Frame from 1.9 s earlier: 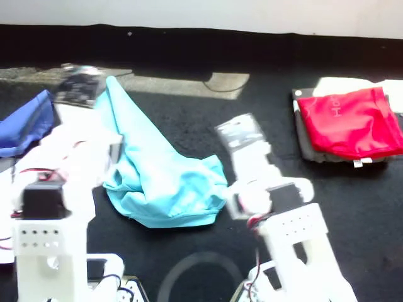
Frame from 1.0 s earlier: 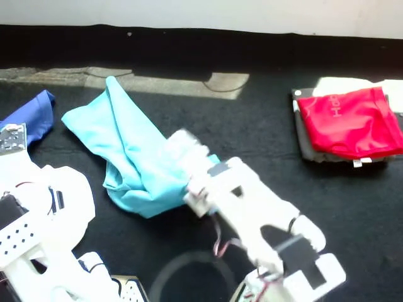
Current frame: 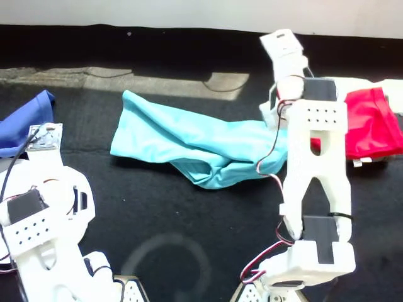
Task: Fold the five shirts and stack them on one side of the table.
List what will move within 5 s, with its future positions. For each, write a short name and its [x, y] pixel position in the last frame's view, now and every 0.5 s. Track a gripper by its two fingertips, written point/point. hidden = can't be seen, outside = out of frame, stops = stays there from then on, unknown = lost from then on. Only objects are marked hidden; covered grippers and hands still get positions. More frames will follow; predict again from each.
turquoise shirt: [199, 142] [199, 142] [199, 142] [201, 143] [214, 146] [227, 152] [225, 153] [225, 154] [223, 157] [217, 160] [215, 160]
left gripper: [72, 185]/[81, 184] [72, 185]/[81, 183] [75, 185]/[83, 184] [88, 189]/[97, 189] [95, 176]/[106, 177] [114, 161]/[131, 164] [151, 158]/[172, 167] [156, 162]/[175, 171] [158, 162]/[163, 165] [126, 158]/[132, 160] [115, 158]/[121, 160]
right gripper: [276, 123]/[298, 120] [199, 172]/[215, 163] [205, 177]/[212, 173] [230, 149]/[237, 146] [285, 140]/[293, 138] [317, 143]/[325, 143] [310, 144]/[318, 144] [308, 147]/[316, 147] [294, 160]/[302, 160] [278, 174]/[285, 173] [276, 174]/[283, 173]

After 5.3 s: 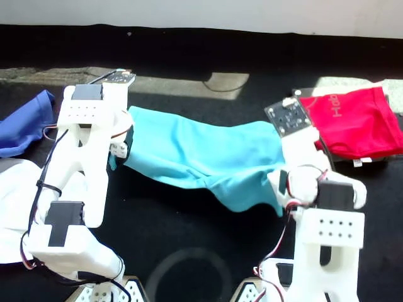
turquoise shirt: [215, 159] [219, 166] stops
right gripper: [283, 165]/[291, 164] [278, 190]/[286, 188] [270, 195]/[278, 194] [275, 179]/[282, 178] [274, 184]/[281, 183] [280, 178]/[292, 177] [266, 196]/[284, 193] [247, 225]/[264, 220] [248, 223]/[259, 219] [249, 216]/[256, 213] [251, 202]/[258, 200]

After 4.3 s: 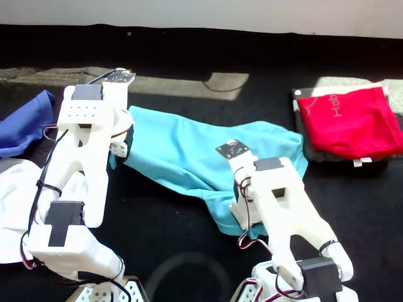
turquoise shirt: [220, 167] [220, 166] [219, 164] [218, 164] [218, 165] [211, 164] [211, 164] [211, 163] [211, 160] [210, 154] [210, 147]
left gripper: [117, 159]/[122, 160] [117, 158]/[122, 159] [117, 156]/[122, 158] [114, 156]/[119, 158] [109, 155]/[115, 157] [93, 143]/[98, 145] [92, 142]/[98, 143] [92, 142]/[98, 144] [94, 138]/[100, 140] [97, 129]/[103, 131] [100, 120]/[107, 122]
right gripper: [249, 221]/[256, 219] [251, 208]/[257, 205] [252, 194]/[259, 192] [247, 197]/[255, 194] [236, 211]/[247, 206] [227, 216]/[245, 206] [219, 228]/[237, 218] [221, 225]/[232, 219] [232, 207]/[239, 203] [253, 165]/[261, 161] [275, 122]/[283, 119]

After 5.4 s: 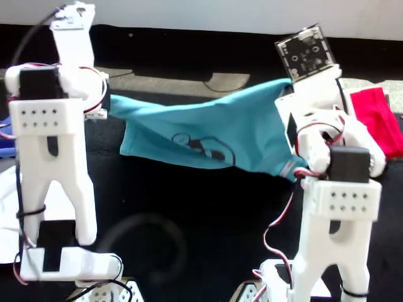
turquoise shirt: [211, 131] [207, 133] [205, 159] [205, 159] [204, 159] stops
left gripper: [99, 105]/[107, 107] [92, 105]/[101, 107] [111, 165]/[117, 169] [112, 163]/[130, 174] [109, 172]/[131, 186] [105, 189]/[125, 203] [120, 187]/[141, 197] [118, 190]/[140, 200] [125, 188]/[136, 192] [131, 187]/[137, 190] [131, 182]/[138, 185]
right gripper: [290, 87]/[300, 84] [295, 86]/[305, 82] [277, 131]/[285, 128] [272, 132]/[280, 129] [270, 132]/[279, 130] [271, 132]/[280, 130] [271, 138]/[279, 135] [271, 138]/[279, 135] [269, 141]/[278, 139] stops

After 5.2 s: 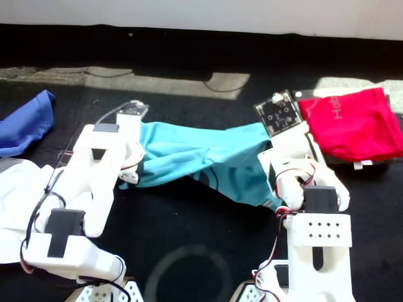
turquoise shirt: [203, 160] [207, 154] [211, 121] [213, 118] [207, 142] [213, 169] [210, 174] [204, 160] [201, 153] [193, 144] [193, 149]
left gripper: [130, 178]/[137, 181] [117, 143]/[125, 145] [94, 103]/[104, 106] [65, 81]/[77, 85] [34, 101]/[50, 106] [32, 114]/[50, 119] [69, 116]/[82, 120] [107, 104]/[116, 107] [116, 87]/[123, 89] [107, 80]/[113, 82] [108, 96]/[115, 98]
right gripper: [269, 143]/[277, 140] [276, 116]/[285, 113] [307, 56]/[322, 49] [337, 50]/[355, 45] [381, 86]/[402, 82] [387, 117]/[402, 115] [351, 103]/[366, 101] [290, 63]/[303, 58] [270, 66]/[278, 63] [252, 64]/[259, 62] [246, 80]/[253, 77]

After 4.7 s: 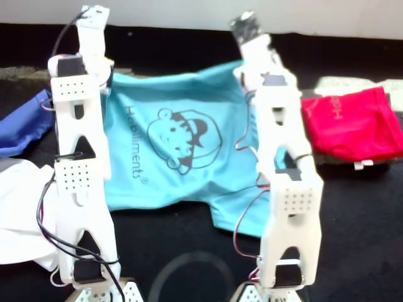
turquoise shirt: [192, 146] [194, 152] [196, 159] [198, 167] [198, 173] [197, 175] [198, 176] [199, 175] [201, 173] [203, 165] [205, 158]
left gripper: [105, 83]/[111, 85] [111, 104]/[117, 106] [105, 127]/[111, 129] [101, 156]/[107, 159] [99, 175]/[106, 177] [102, 188]/[109, 191] [101, 192]/[117, 199] [102, 173]/[121, 182] [107, 145]/[121, 151] [107, 125]/[118, 128] [106, 116]/[115, 118]
right gripper: [243, 69]/[251, 66] [247, 87]/[254, 84] [255, 109]/[262, 107] [262, 143]/[270, 141] [267, 182]/[274, 180] [266, 206]/[274, 204] [263, 213]/[278, 209] [262, 189]/[280, 185] [261, 150]/[278, 146] [264, 125]/[280, 122] [268, 116]/[282, 114]

